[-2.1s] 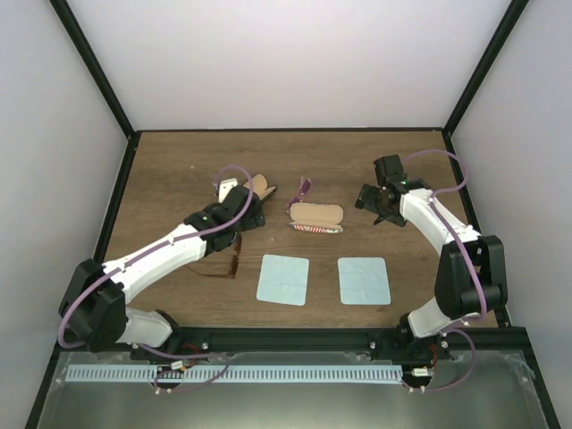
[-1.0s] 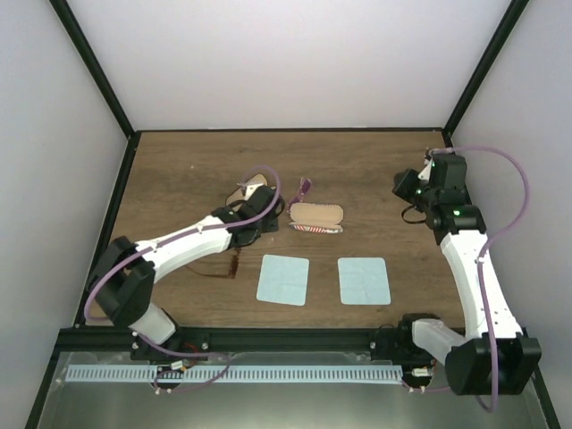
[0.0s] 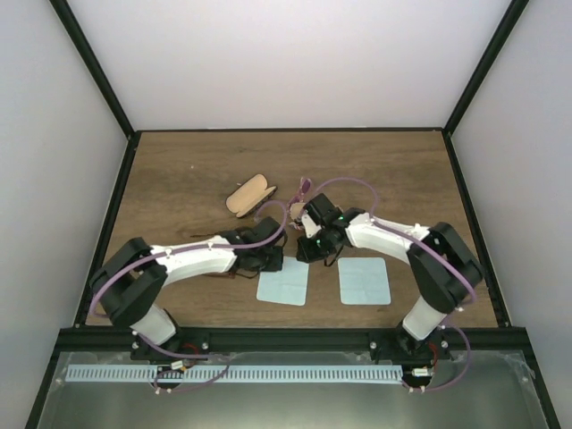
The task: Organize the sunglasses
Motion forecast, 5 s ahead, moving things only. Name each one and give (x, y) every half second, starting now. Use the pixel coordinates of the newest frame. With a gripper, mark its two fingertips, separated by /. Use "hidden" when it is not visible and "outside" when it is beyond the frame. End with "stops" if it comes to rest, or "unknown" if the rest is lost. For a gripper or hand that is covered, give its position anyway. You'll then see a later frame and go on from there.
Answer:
light blue cleaning cloth: (282, 280) (282, 280) (282, 276) (285, 274) (287, 275) (288, 276) (288, 276) (288, 276) (288, 276) (290, 275) (294, 274)
left gripper: (279, 269)/(280, 259) (271, 283)/(273, 273) (274, 269)/(276, 259) (276, 252)/(279, 243) (281, 242)/(284, 234) (276, 251)/(274, 242) (261, 259)/(257, 250) (251, 264)/(248, 255) (248, 267)/(244, 259) (257, 266)/(254, 258) (270, 263)/(267, 256)
right gripper: (300, 260)/(298, 253) (298, 260)/(295, 253) (303, 265)/(299, 259) (311, 275)/(308, 268) (313, 287)/(312, 279) (298, 257)/(294, 251) (295, 251)/(290, 246) (292, 254)/(286, 249) (290, 254)/(286, 250) (296, 255)/(292, 251) (303, 256)/(300, 252)

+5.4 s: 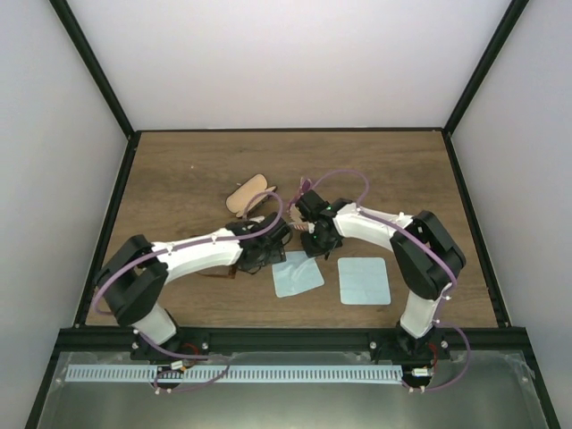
left gripper: (282, 261)/(279, 254) (283, 260)/(281, 255) (282, 260)/(280, 256) (280, 260)/(278, 256) (277, 257)/(275, 253) (274, 253)/(273, 250) (276, 255)/(274, 252) (276, 264)/(274, 261) (278, 272)/(276, 269) stops
right gripper: (309, 256)/(307, 253) (309, 256)/(306, 253) (308, 256)/(306, 253) (308, 255)/(305, 252) (307, 252)/(305, 248) (307, 247)/(305, 243) (315, 260)/(313, 256) (316, 262)/(314, 258) (317, 266)/(315, 262) stops

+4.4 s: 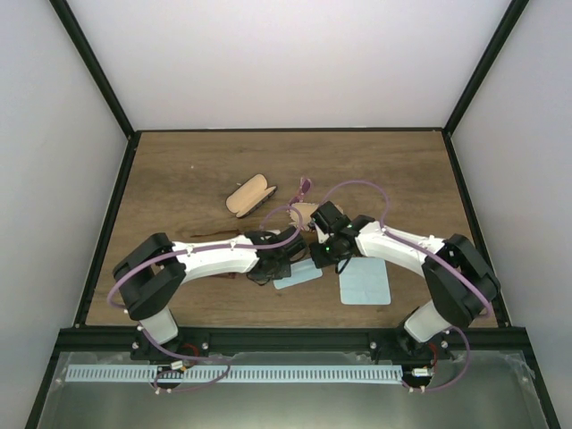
left gripper: (280, 277)/(278, 273) (279, 276)/(277, 272) (273, 261)/(270, 256) (267, 247)/(264, 239) (264, 241)/(260, 233) (261, 243)/(258, 235) (259, 245)/(256, 237) (257, 247)/(254, 239) stops
right gripper: (317, 266)/(315, 263) (317, 267)/(315, 264) (313, 267)/(309, 263) (308, 266)/(303, 262) (303, 268)/(297, 263) (301, 272)/(296, 267) (300, 273)/(295, 267) (298, 273)/(293, 268) (296, 273)/(293, 271) (297, 269)/(294, 267) (301, 273)/(298, 271)

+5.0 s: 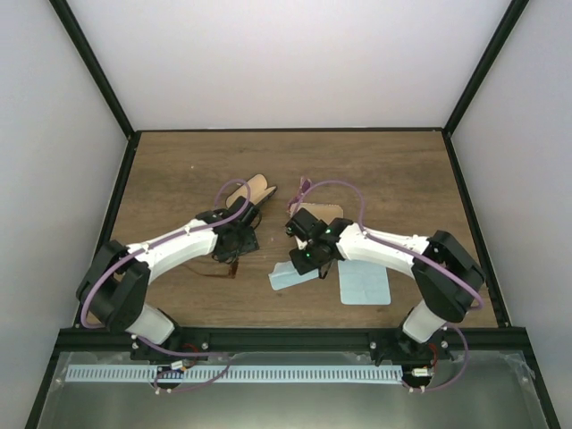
light blue cleaning cloth: (294, 273) (294, 272) (292, 269) (292, 270) (293, 268) (293, 265) (294, 263) (294, 261) (295, 259) (295, 256) (296, 254)
left gripper: (257, 249)/(254, 241) (257, 248)/(253, 240) (256, 245)/(252, 237) (258, 246)/(255, 238) (266, 248)/(263, 239) (273, 250)/(271, 241) (281, 252)/(279, 243) (288, 254)/(288, 245) (295, 256)/(296, 247) (303, 258)/(304, 249) (310, 260)/(312, 251)
right gripper: (301, 273)/(299, 271) (297, 269)/(295, 266) (293, 262)/(290, 260) (301, 269)/(298, 266) (308, 268)/(305, 265) (315, 268)/(311, 264) (322, 267)/(317, 263) (329, 266)/(324, 263) (336, 266)/(330, 262) (343, 265)/(336, 261) (350, 264)/(342, 260)

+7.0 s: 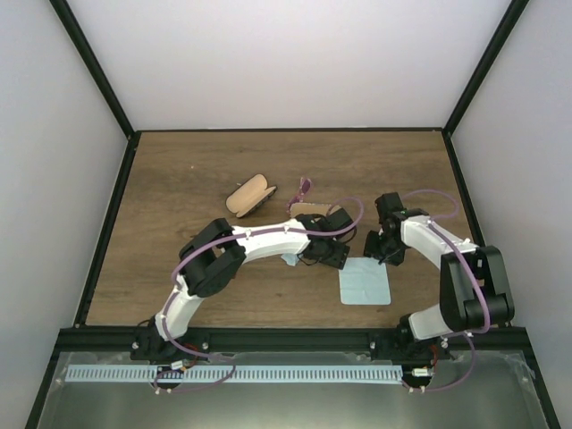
light blue cleaning cloth: (364, 281) (364, 281) (364, 281) (364, 281) (364, 281) (364, 281) (363, 281) (363, 281) (362, 281) (359, 263) (355, 238)
left gripper: (341, 268)/(345, 258) (340, 270)/(344, 260) (340, 270)/(344, 260) (340, 270)/(344, 260) (340, 270)/(345, 260) (342, 266)/(348, 261) (343, 265)/(349, 263) (344, 267)/(349, 264) (343, 267)/(347, 265) (339, 252)/(343, 250) (335, 233)/(339, 231)
right gripper: (378, 262)/(368, 256) (380, 264)/(369, 257) (382, 262)/(374, 257) (382, 262)/(377, 258) (382, 262)/(377, 258) (382, 262)/(377, 258) (380, 261)/(375, 257) (379, 261)/(375, 257) (379, 261)/(375, 257) (377, 244)/(373, 241) (374, 222)/(370, 219)

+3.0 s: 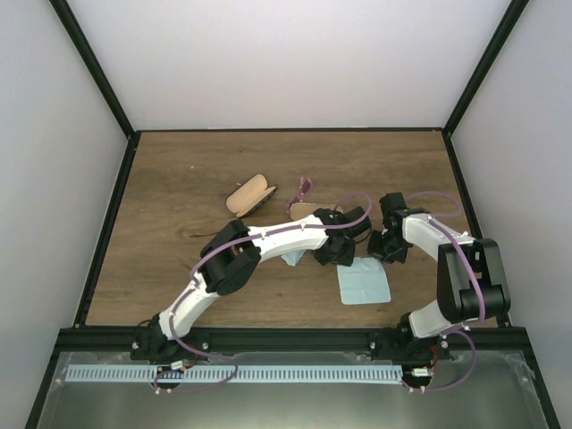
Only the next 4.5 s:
light blue cleaning cloth: (363, 281) (363, 281) (362, 281) (359, 262) (355, 237) (350, 224) (340, 235) (326, 236) (322, 237) (327, 262)
left gripper: (343, 265)/(349, 263) (344, 267)/(349, 264) (343, 267)/(346, 265) (339, 251)/(343, 249) (335, 232)/(339, 230) (339, 218)/(343, 216) (328, 234)/(331, 232) (319, 232)/(323, 230) (305, 235)/(308, 233) (304, 263)/(307, 259)
right gripper: (380, 261)/(375, 257) (379, 261)/(375, 257) (379, 261)/(375, 257) (377, 243)/(373, 240) (374, 221)/(370, 218) (370, 217)/(368, 214) (362, 234)/(359, 231) (345, 233)/(342, 229) (343, 240)/(341, 236) (349, 264)/(346, 260)

